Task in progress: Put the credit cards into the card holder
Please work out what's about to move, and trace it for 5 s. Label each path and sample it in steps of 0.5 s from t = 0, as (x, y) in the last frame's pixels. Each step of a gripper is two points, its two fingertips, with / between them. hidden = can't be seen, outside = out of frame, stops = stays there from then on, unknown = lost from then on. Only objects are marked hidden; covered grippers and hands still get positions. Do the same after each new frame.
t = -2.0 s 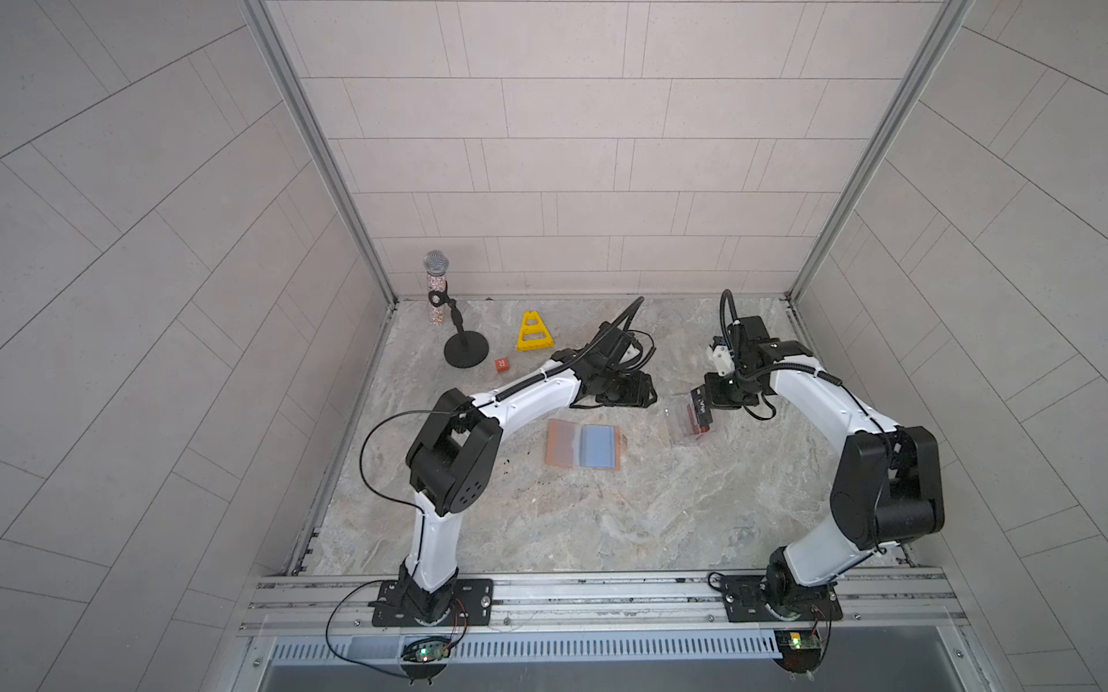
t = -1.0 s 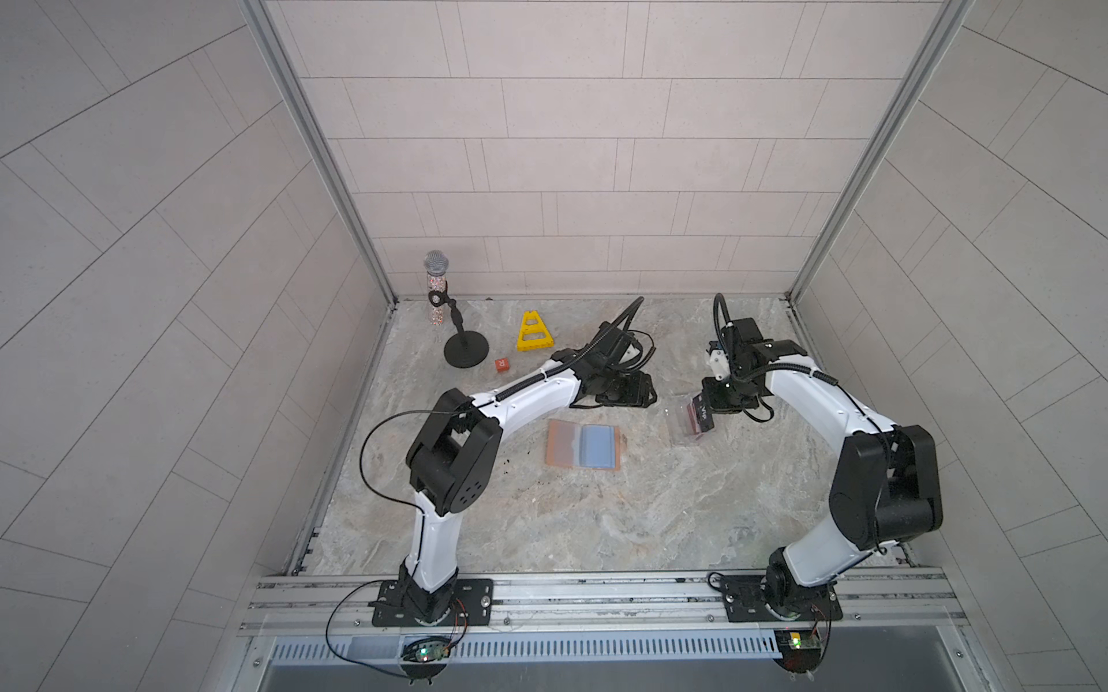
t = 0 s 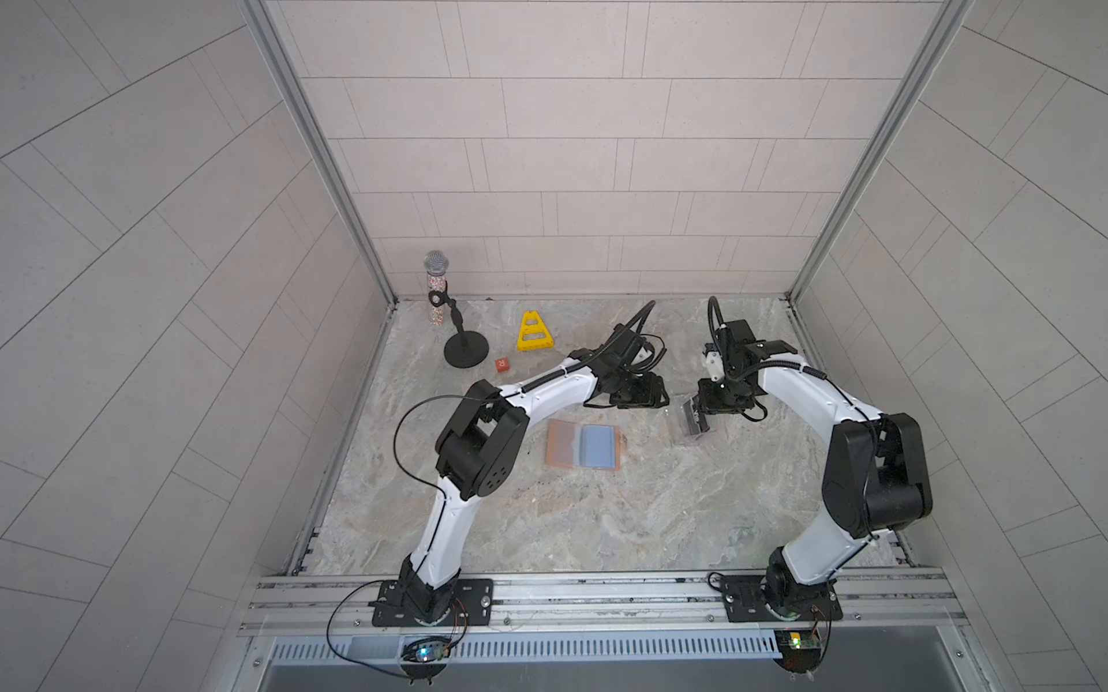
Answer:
black credit card: (698, 415) (698, 415) (698, 417) (699, 417) (703, 413) (704, 413) (705, 413) (705, 412) (706, 409) (715, 388) (651, 400)
left gripper: (670, 403)/(668, 396) (679, 413)/(675, 403) (682, 419)/(679, 408) (682, 419)/(679, 410) (682, 419)/(679, 410) (682, 419)/(679, 410) (682, 419)/(679, 410) (682, 419)/(679, 410) (682, 420)/(679, 410) (694, 398)/(691, 389) (587, 396)/(583, 389)
right gripper: (698, 408)/(699, 403) (694, 410)/(696, 405) (694, 412)/(694, 407) (694, 412)/(694, 407) (698, 408)/(699, 403) (698, 408)/(699, 403) (699, 408)/(699, 403) (699, 405)/(699, 400) (704, 402)/(704, 397) (717, 386)/(717, 381) (654, 398)/(654, 393)

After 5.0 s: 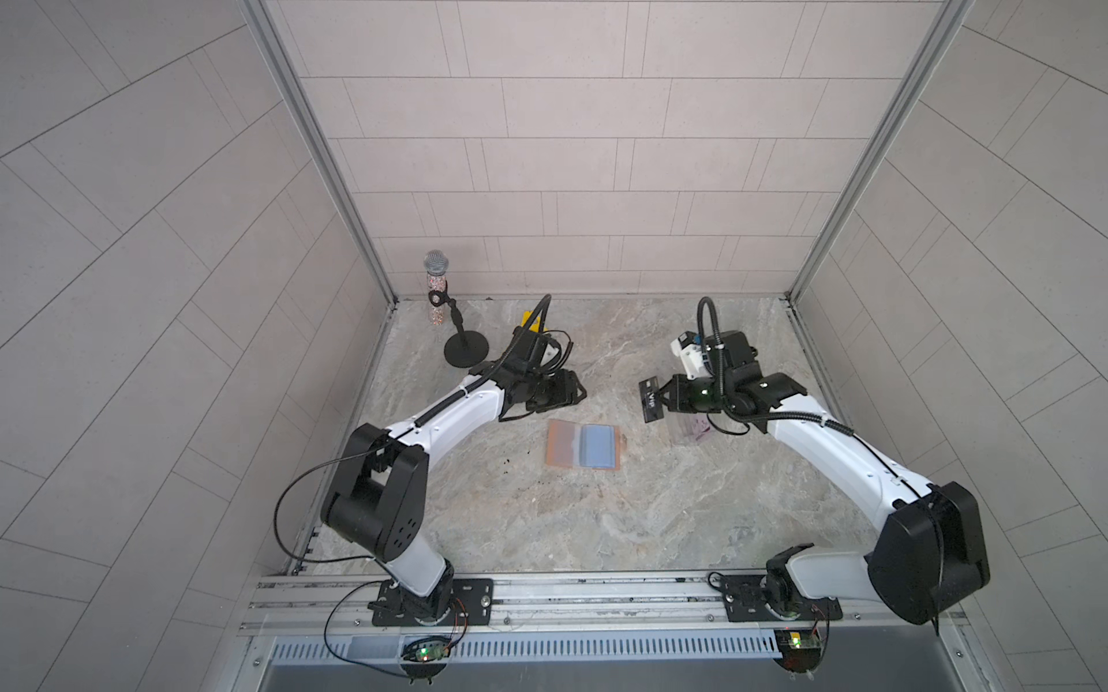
black credit card: (651, 400) (614, 422) (594, 435) (588, 439) (585, 440) stops
left gripper: (587, 396)/(583, 389) (568, 420)/(566, 413) (558, 435)/(555, 428) (555, 442)/(552, 435) stops
right gripper: (654, 398)/(654, 393) (617, 419)/(617, 414) (598, 431)/(598, 426) (594, 436)/(594, 430) (590, 438)/(590, 433) (588, 440)/(588, 435) (587, 441)/(587, 436) (583, 442)/(583, 437) (578, 445)/(578, 438) stops

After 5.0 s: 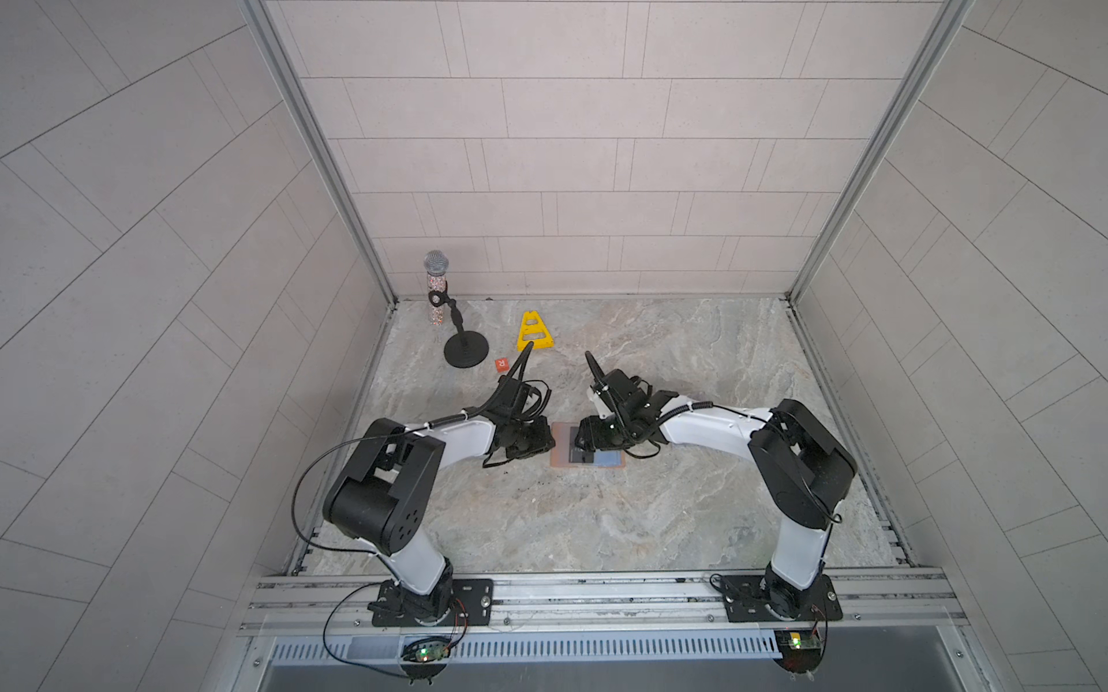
left gripper: (556, 446)/(554, 439) (556, 446)/(554, 439) (556, 446)/(554, 439) (556, 446)/(554, 439) (557, 446)/(554, 439) (581, 436)/(579, 430) (595, 438)/(592, 430) stops
right gripper: (576, 448)/(576, 439) (594, 443)/(590, 432) (587, 452)/(583, 441) (582, 452)/(578, 441) (578, 452)/(576, 441) (602, 447)/(599, 439) (612, 449)/(609, 442) stops

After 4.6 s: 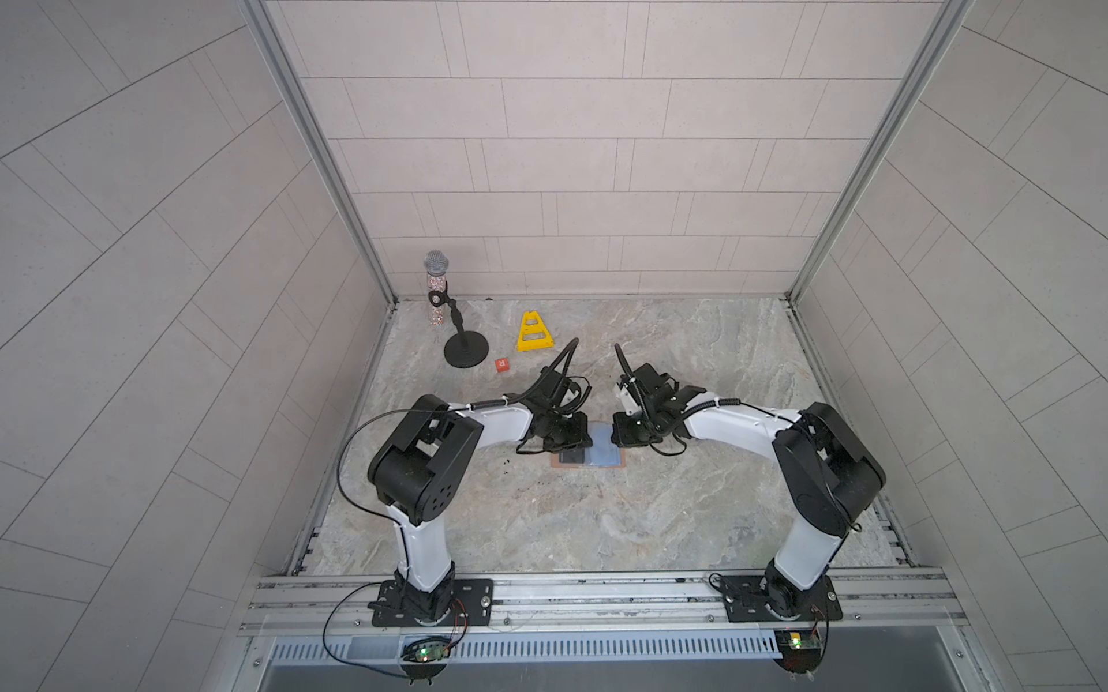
left gripper: (592, 445)/(590, 438) (594, 443)/(592, 436) (595, 441)/(593, 435) (582, 439)/(581, 431) (564, 436)/(565, 426) (572, 428)/(573, 419) (618, 413)/(616, 406) (665, 412)/(665, 405) (679, 410)/(677, 401) (684, 415)/(680, 408) (684, 417)/(680, 410)
right gripper: (615, 445)/(611, 438) (610, 446)/(607, 439) (605, 448)/(603, 441) (590, 449)/(589, 442) (573, 449)/(571, 444) (589, 438)/(588, 432) (657, 409)/(655, 402) (715, 405)/(713, 398) (699, 413)/(698, 407) stops

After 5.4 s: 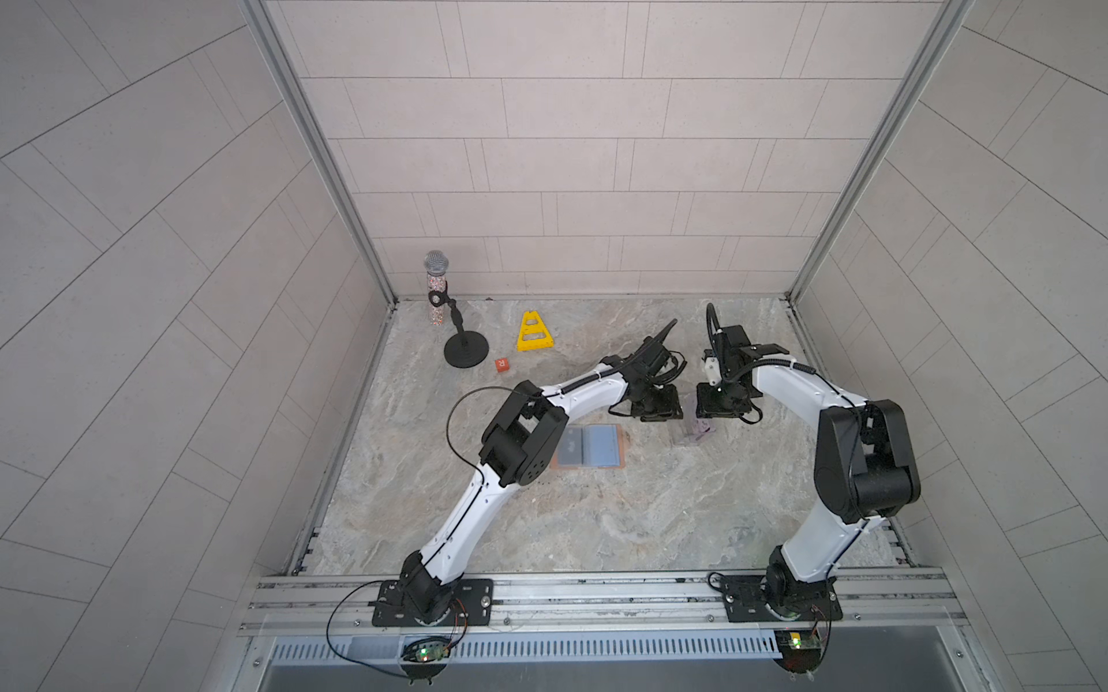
pale pink credit card: (698, 415) (700, 416) (701, 417) (701, 415) (702, 411) (707, 392) (694, 393) (654, 405) (615, 424) (602, 432) (594, 439)
left gripper: (684, 417)/(680, 410) (683, 417)/(680, 410) (682, 417)/(680, 410) (682, 417)/(680, 410) (682, 417)/(680, 410) (682, 413)/(680, 404) (654, 381)/(654, 374) (587, 403)/(587, 396) (559, 431)/(557, 424) (563, 441)/(560, 434) (566, 445)/(563, 438)
right gripper: (696, 417)/(696, 410) (698, 415)/(698, 409) (699, 413)/(699, 408) (700, 412)/(699, 406) (701, 409)/(699, 404) (708, 397)/(706, 392) (695, 394)/(694, 389) (654, 408)/(654, 403) (615, 424)/(615, 420) (601, 432)/(601, 428) (596, 443)/(597, 438)

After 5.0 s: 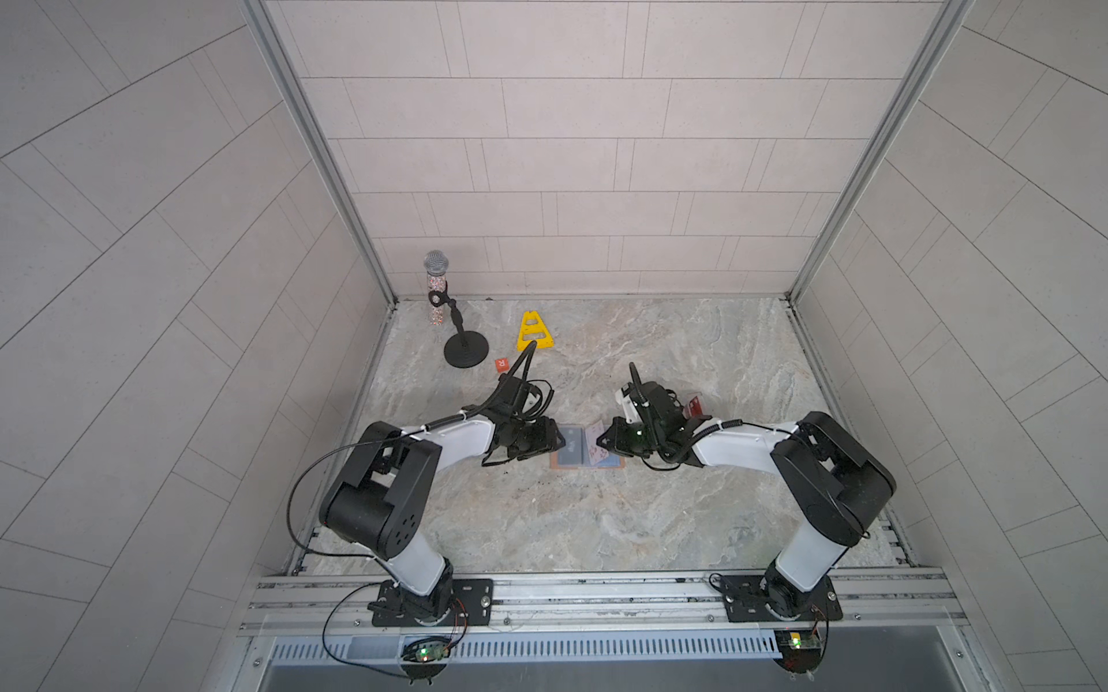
right gripper: (596, 443)/(597, 438) (590, 445)/(592, 439) (587, 443)/(589, 438) (587, 444)/(587, 439) (586, 445)/(586, 439) (580, 447)/(581, 441) (572, 451)/(573, 444) (574, 453)/(573, 445) stops

